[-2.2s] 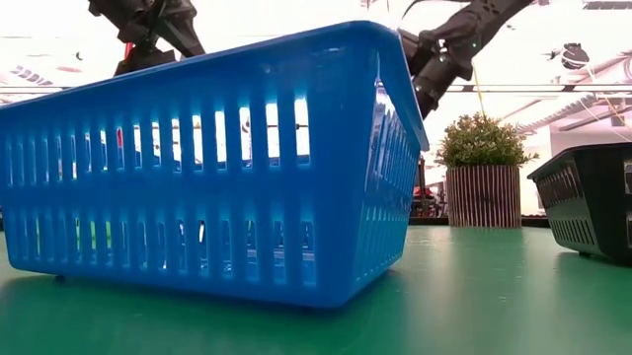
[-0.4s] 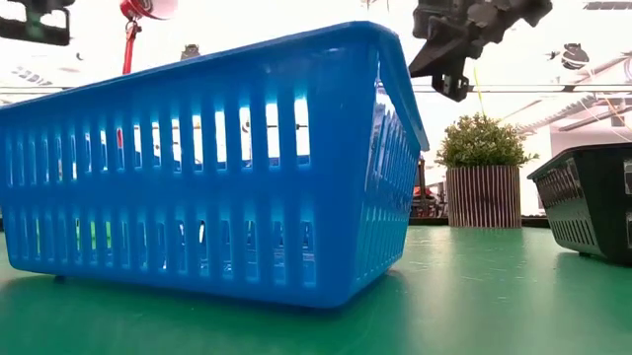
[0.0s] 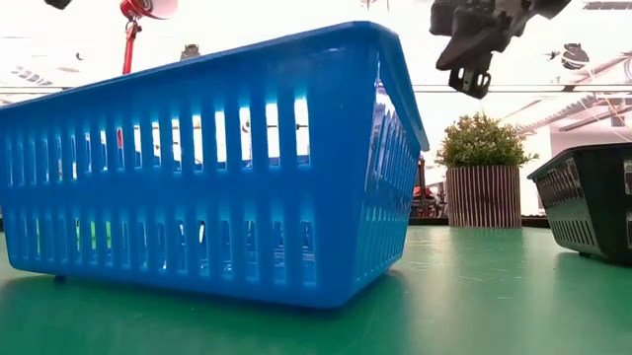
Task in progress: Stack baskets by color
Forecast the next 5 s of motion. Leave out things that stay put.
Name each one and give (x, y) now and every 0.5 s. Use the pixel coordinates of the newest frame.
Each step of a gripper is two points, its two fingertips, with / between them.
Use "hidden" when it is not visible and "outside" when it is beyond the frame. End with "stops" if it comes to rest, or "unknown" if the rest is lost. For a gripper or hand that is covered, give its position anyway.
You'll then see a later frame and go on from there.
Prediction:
blue slotted basket: hidden hidden hidden hidden hidden (95, 18) (183, 4) (259, 13) (299, 55) (308, 113) (304, 151)
left gripper: outside outside outside outside outside outside outside (215, 15)/(225, 12) (247, 65)/(257, 63) (259, 121)/(268, 120) (247, 146)/(257, 146)
right gripper: (434, 64)/(438, 69) (464, 54)/(467, 59) (474, 49)/(478, 54) (476, 43)/(480, 47) (459, 47)/(462, 51) (448, 50)/(451, 54) (468, 53)/(472, 58) (501, 43)/(505, 48) (518, 25)/(522, 30) (530, 22)/(533, 26) (536, 24)/(540, 28)

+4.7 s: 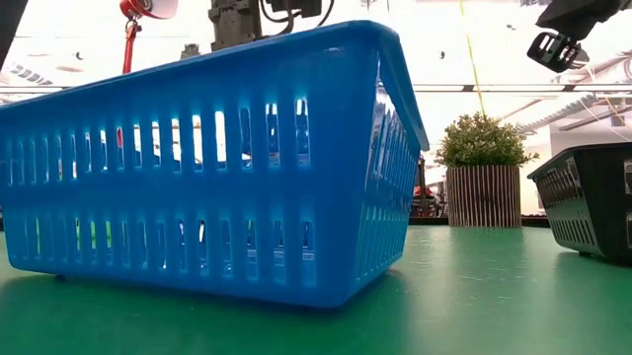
blue slotted basket: (308, 136) (301, 161) (292, 176) (283, 188) (278, 199) stops
left gripper: (252, 136)/(262, 136) (244, 153)/(254, 153) (232, 163)/(242, 163) (219, 168)/(235, 168) (200, 150)/(243, 146) (204, 140)/(230, 137) (205, 140)/(223, 138) (177, 151)/(192, 148) (155, 159)/(170, 155) (152, 163)/(169, 160) (116, 178)/(138, 177)
right gripper: (534, 23)/(538, 27) (537, 26)/(541, 30) (537, 26)/(541, 30) (537, 26)/(541, 30) (536, 26)/(540, 30) (475, 40)/(478, 45) (396, 71)/(403, 78) (370, 136)/(384, 143) (383, 184)/(399, 191) (382, 173)/(397, 179) (370, 136)/(383, 143)

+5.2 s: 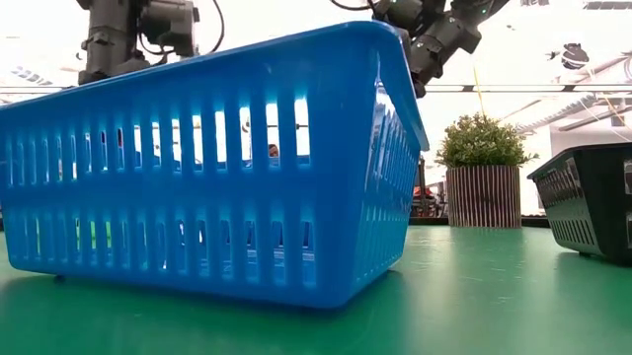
green basket: (94, 222) (94, 222) (101, 210) (156, 127) (199, 105) (215, 117) (232, 130) (249, 142) hidden hidden hidden
left gripper: (104, 182)/(128, 182) (90, 192)/(116, 192) (104, 184)/(116, 184) (146, 129)/(156, 129) (200, 100)/(209, 100) (227, 109)/(237, 109) (244, 125)/(254, 125) (261, 141)/(271, 141) (265, 151)/(278, 151) (258, 157)/(278, 157) (252, 160)/(278, 161)
right gripper: (365, 123)/(378, 131) (372, 120)/(385, 127) (377, 115)/(389, 122) (389, 88)/(397, 94) (401, 67)/(407, 72) (403, 64)/(409, 69) (413, 62)/(418, 67) (422, 60)/(427, 65) (427, 60)/(432, 65) stops

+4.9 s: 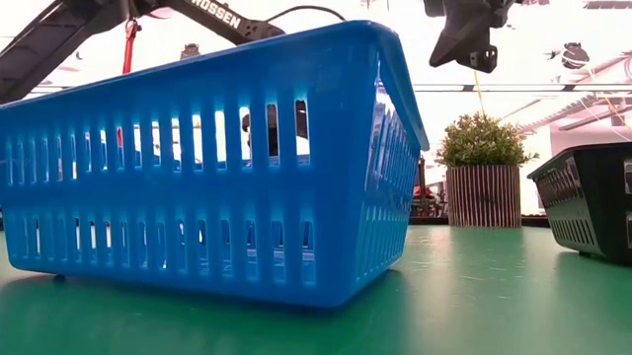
black slotted basket: (591, 202) (591, 202) (591, 202) (591, 202) (591, 202) (591, 202) (591, 202) (591, 202) (591, 202) (594, 193) (554, 141)
left gripper: (252, 163)/(278, 163) (257, 146)/(274, 148) (214, 140)/(235, 137) (197, 152)/(217, 146) (197, 166)/(214, 160) (192, 165)/(209, 160) (179, 164)/(195, 160) (166, 163)/(181, 161) (157, 163)/(172, 161) stops
right gripper: (430, 62)/(434, 67) (431, 63)/(436, 68) (430, 67)/(435, 72) (428, 69)/(433, 74) (431, 63)/(436, 68) (453, 64)/(466, 74) (496, 87)/(526, 110) (538, 109)/(586, 146) (560, 141)/(597, 161) (571, 154)/(587, 161) (527, 98)/(537, 103)

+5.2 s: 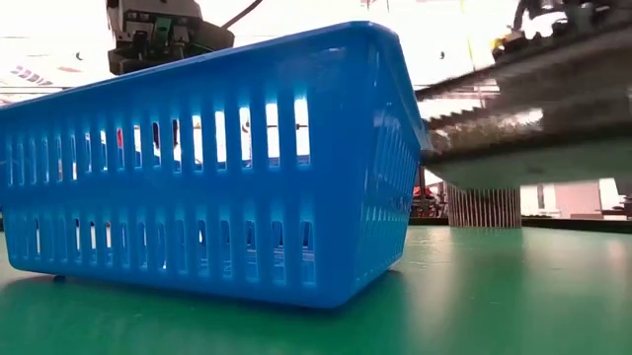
left gripper: (158, 163)/(175, 161) (158, 163)/(175, 161) (158, 163)/(175, 161) (158, 163)/(175, 161) (160, 163)/(177, 161) (160, 163)/(177, 161) (160, 163)/(176, 161) (159, 164)/(176, 162) (159, 164)/(176, 162) (163, 162)/(180, 160) (179, 156)/(197, 153)
right gripper: (504, 69)/(513, 74) (463, 73)/(472, 77) (423, 76)/(430, 81) (386, 83)/(393, 88) (377, 111)/(384, 116) (383, 148)/(390, 153) (389, 166)/(396, 171) (392, 171)/(400, 177) (377, 153)/(405, 168) (382, 144)/(411, 161) (398, 113)/(419, 129)

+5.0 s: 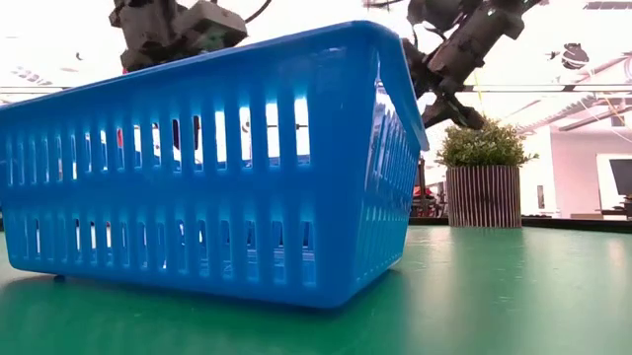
blue slotted basket: (212, 168) (212, 168) (212, 168) (212, 168) (212, 168) (222, 157) (250, 126) (278, 95) (303, 53) (312, 19) (305, 35)
left gripper: (178, 156)/(196, 153) (194, 162)/(221, 156) (185, 172)/(223, 166) (178, 179)/(223, 173) (160, 156)/(206, 152) (111, 108)/(156, 105) (73, 91)/(107, 88) (35, 75)/(58, 71) (10, 64)/(25, 59) outside (219, 15)/(227, 8)
right gripper: (397, 113)/(419, 130) (413, 104)/(424, 117) (421, 99)/(430, 112) (426, 96)/(434, 109) (429, 98)/(437, 111) (437, 99)/(445, 113) (443, 95)/(451, 107) (449, 91)/(456, 102) (455, 82)/(461, 94) (460, 67)/(462, 86) (461, 67)/(462, 86)

